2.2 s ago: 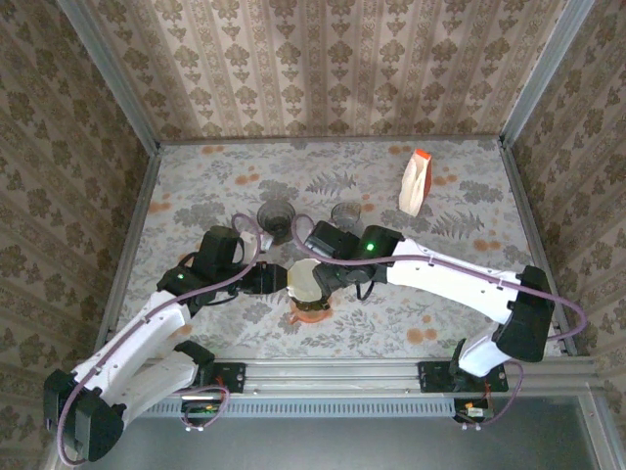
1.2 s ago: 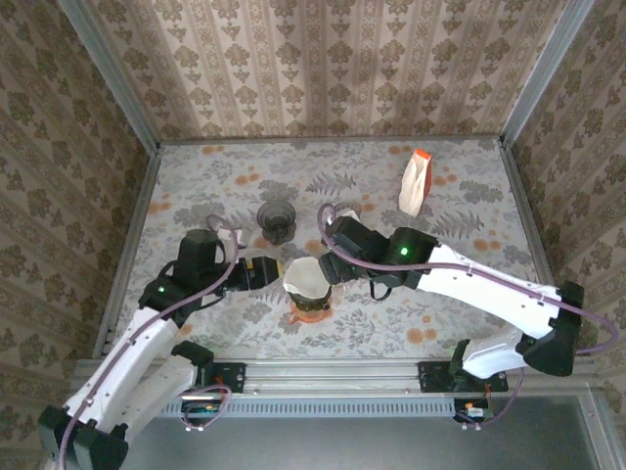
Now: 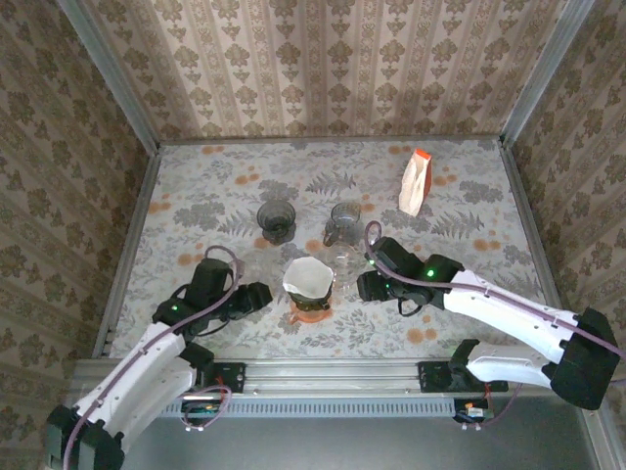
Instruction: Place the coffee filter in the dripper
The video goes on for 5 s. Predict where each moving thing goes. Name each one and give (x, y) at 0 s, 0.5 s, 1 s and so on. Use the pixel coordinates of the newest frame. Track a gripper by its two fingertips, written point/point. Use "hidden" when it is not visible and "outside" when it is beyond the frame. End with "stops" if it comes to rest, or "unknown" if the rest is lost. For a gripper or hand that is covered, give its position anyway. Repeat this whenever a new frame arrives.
clear glass server: (343, 266) (343, 266) (343, 266) (343, 266) (344, 267) (350, 270) (367, 279) (382, 286) stops
robot's left gripper: (258, 302)/(271, 296) (237, 277)/(248, 269) (235, 261)/(250, 250) (242, 271)/(257, 261) (242, 272)/(257, 262) (251, 278)/(266, 270) (254, 293)/(269, 287) (259, 310)/(273, 305) (262, 315)/(275, 311) (272, 327)/(285, 328) (276, 323)/(289, 330)
robot's right gripper: (364, 286)/(382, 282) (361, 286)/(383, 282) (353, 285)/(376, 280) (341, 287)/(362, 282) (342, 285)/(353, 282) (357, 285)/(362, 283) (380, 303)/(386, 302) (378, 308)/(395, 305) (373, 304)/(393, 299) (365, 311)/(385, 303) (368, 305)/(393, 295)

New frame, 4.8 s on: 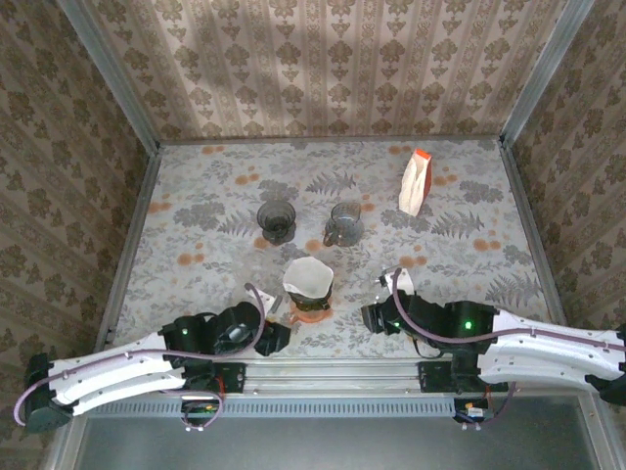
white paper coffee filter: (308, 278) (308, 278) (309, 278) (310, 276) (310, 270) (305, 256) (299, 242) stops
dark green dripper: (310, 291) (310, 291) (311, 290) (312, 289) (311, 282) (307, 268) (303, 254) stops
orange glass server: (310, 308) (310, 308) (311, 308) (311, 308) (311, 302) (308, 290) (305, 278) stops
robot's left gripper: (277, 324)/(289, 331) (279, 319)/(291, 327) (285, 323)/(295, 329) (293, 320)/(300, 324) (296, 315)/(302, 318) (296, 305)/(301, 308) (306, 294)/(310, 297) (310, 291)/(314, 294) (307, 298)/(315, 304) (276, 275)/(288, 280) (239, 247)/(250, 243)
robot's right gripper: (366, 307)/(390, 298) (369, 303)/(395, 292) (377, 299)/(404, 286) (378, 299)/(406, 287) (379, 298)/(406, 287) (379, 298)/(407, 286) (378, 297)/(406, 286) (378, 297)/(406, 285) (372, 297)/(400, 285) (356, 277)/(380, 270) (337, 227)/(353, 224)

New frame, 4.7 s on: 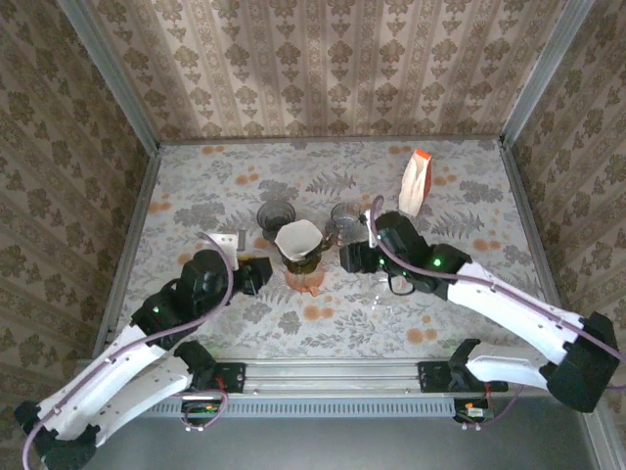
robot's left gripper: (256, 259)/(269, 260) (246, 234)/(257, 230) (259, 230)/(269, 226) (267, 230)/(277, 227) (270, 236)/(279, 233) (263, 235)/(274, 232) (228, 235)/(248, 224) (219, 251)/(244, 238) (216, 281)/(231, 269) (226, 277)/(235, 269) (233, 273)/(235, 271)
robot's right gripper: (343, 253)/(363, 248) (331, 213)/(344, 212) (325, 215)/(335, 214) (320, 222)/(328, 220) (322, 230)/(330, 229) (325, 227)/(337, 226) (344, 219)/(369, 219) (367, 248)/(394, 248) (363, 266)/(389, 262) (357, 274)/(383, 268) (358, 274)/(383, 267)

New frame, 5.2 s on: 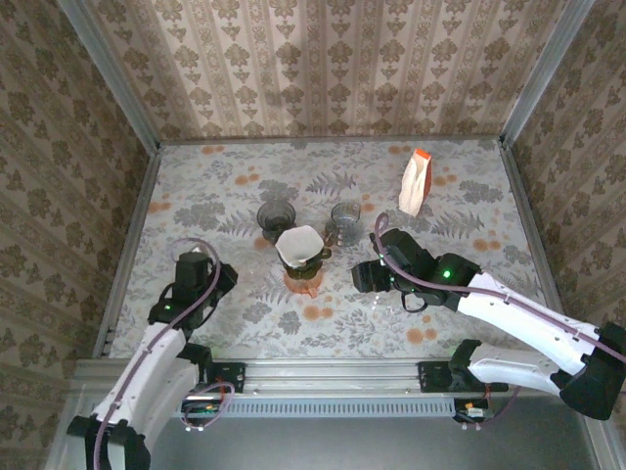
clear glass server: (384, 285) (384, 285) (384, 285) (382, 287) (372, 290) stops
clear ribbed dripper: (250, 270) (239, 238) (286, 236) (325, 236) (335, 245) (366, 267) (379, 272) stops
robot's left gripper: (230, 273)/(231, 271) (216, 236)/(218, 235) (302, 213)/(304, 214) (309, 221)/(311, 222) (319, 228)/(321, 229) (360, 256)/(362, 257) (368, 259)/(370, 260) (364, 260)/(366, 261) (356, 256)/(373, 260) (352, 223)/(376, 230) (298, 211)/(324, 218)
robot's right gripper: (358, 273)/(384, 267) (371, 262)/(399, 258) (406, 245)/(434, 250) (376, 273)/(401, 276) (371, 273)/(395, 274) (420, 246)/(447, 256) (424, 247)/(451, 257) (424, 249)/(451, 259) (423, 249)/(450, 259) (421, 250)/(448, 259) (411, 213)/(424, 217)

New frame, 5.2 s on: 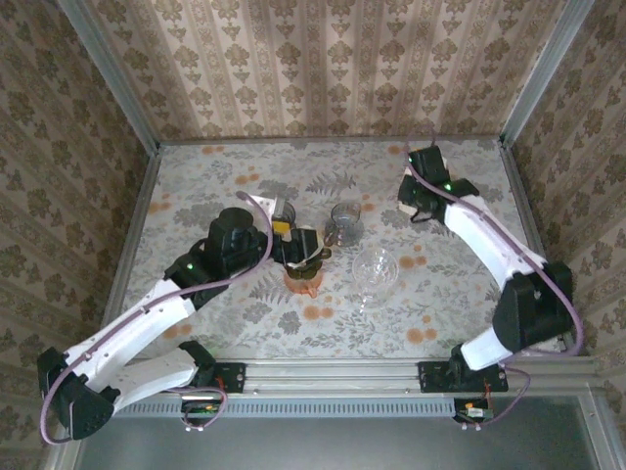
white paper coffee filter: (411, 189) (411, 189) (411, 189) (411, 189) (411, 189) (408, 187) (412, 181) (404, 209) (393, 247) (387, 272) (383, 267)
robot's left gripper: (289, 226)/(316, 233) (269, 233)/(298, 236) (271, 235)/(298, 236) (272, 235)/(298, 235) (273, 236)/(299, 235) (273, 236)/(299, 235) (275, 238)/(300, 236) (265, 229)/(292, 229) (261, 228)/(288, 230) stops
robot's right gripper: (408, 190)/(420, 194) (417, 162)/(424, 164) (417, 163)/(425, 164) (415, 169)/(423, 169) (416, 169)/(420, 169) (419, 166)/(420, 166) (429, 152)/(429, 152) (414, 169)/(415, 169) (404, 223)/(405, 223) (392, 250)/(392, 250) (393, 240)/(394, 240)

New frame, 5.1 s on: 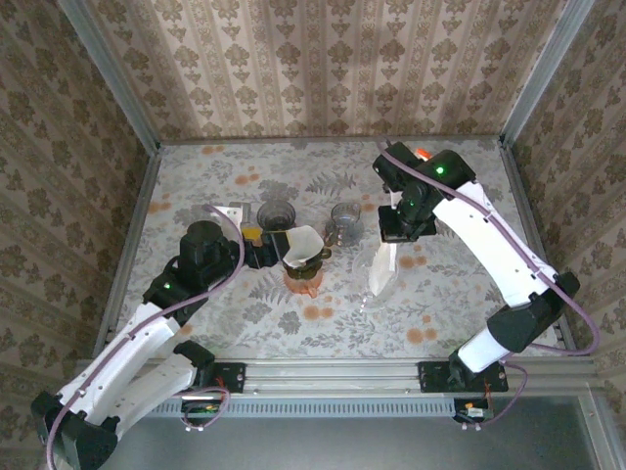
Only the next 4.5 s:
robot's left gripper: (260, 231)/(287, 234) (261, 232)/(288, 235) (263, 232)/(289, 236) (270, 235)/(292, 238) (310, 233)/(330, 243) (353, 256)/(363, 263) (355, 264)/(359, 267) stops
robot's right gripper: (394, 239)/(395, 239) (387, 250)/(387, 249) (383, 255)/(384, 255) (377, 255)/(394, 251) (381, 251)/(409, 246) (396, 254)/(417, 251) (392, 255)/(401, 253) (394, 260)/(394, 260) (386, 262)/(401, 259) (378, 263)/(404, 258)

